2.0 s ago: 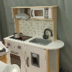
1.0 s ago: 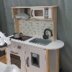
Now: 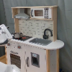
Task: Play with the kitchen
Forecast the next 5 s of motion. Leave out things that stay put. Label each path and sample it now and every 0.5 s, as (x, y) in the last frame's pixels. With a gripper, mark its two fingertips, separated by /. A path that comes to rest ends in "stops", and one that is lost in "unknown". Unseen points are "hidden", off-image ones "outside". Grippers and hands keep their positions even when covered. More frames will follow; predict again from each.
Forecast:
gripper: (9, 28)/(13, 33) (10, 27)/(13, 33) (11, 26)/(13, 32) (13, 25)/(15, 32) (15, 25)/(17, 31) (16, 25)/(17, 31) (16, 25)/(17, 31) (16, 25)/(16, 31) (15, 24)/(15, 30) (15, 24)/(14, 30) (15, 25)/(14, 30)

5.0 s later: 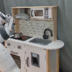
gripper: (15, 25)/(14, 30) (16, 25)/(14, 30) (16, 26)/(14, 30) (16, 28)/(15, 32) (18, 31)/(17, 35) (18, 32)/(17, 35) (18, 32)/(18, 35) (18, 32)/(18, 35) (19, 32)/(18, 35) (19, 32)/(18, 35) (19, 31)/(18, 34)

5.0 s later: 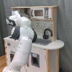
gripper: (19, 31)/(18, 34) (19, 31)/(19, 34) (20, 31)/(19, 34) (21, 31)/(20, 34) (22, 35)/(21, 36) (19, 36)/(18, 38) (19, 37)/(19, 37) (19, 34)/(19, 34) (18, 34)/(18, 34) (17, 33)/(16, 35) (15, 33)/(15, 36)

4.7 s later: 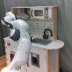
gripper: (16, 33)/(15, 36) (15, 34)/(15, 36) (17, 35)/(17, 37) (17, 36)/(17, 36) (17, 36)/(17, 36) (17, 34)/(17, 34) (18, 34)/(18, 34) (19, 34)/(19, 34) (19, 33)/(19, 33) (19, 34)/(19, 34) (18, 35)/(18, 35)

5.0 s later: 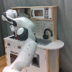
small silver pot: (18, 34) (19, 35) (19, 36) (20, 36) (21, 37) (24, 38) (27, 38) (30, 37) (35, 39) (38, 41) (39, 42)
gripper: (18, 35)/(18, 35) (17, 36)/(17, 36) (17, 37)/(17, 37) (18, 38)/(18, 38) (20, 39)/(20, 39) (23, 39)/(23, 39) (26, 40)/(26, 40) (29, 39)/(29, 39) (34, 40)/(34, 40) (37, 42)/(37, 42) (39, 41)/(36, 44)

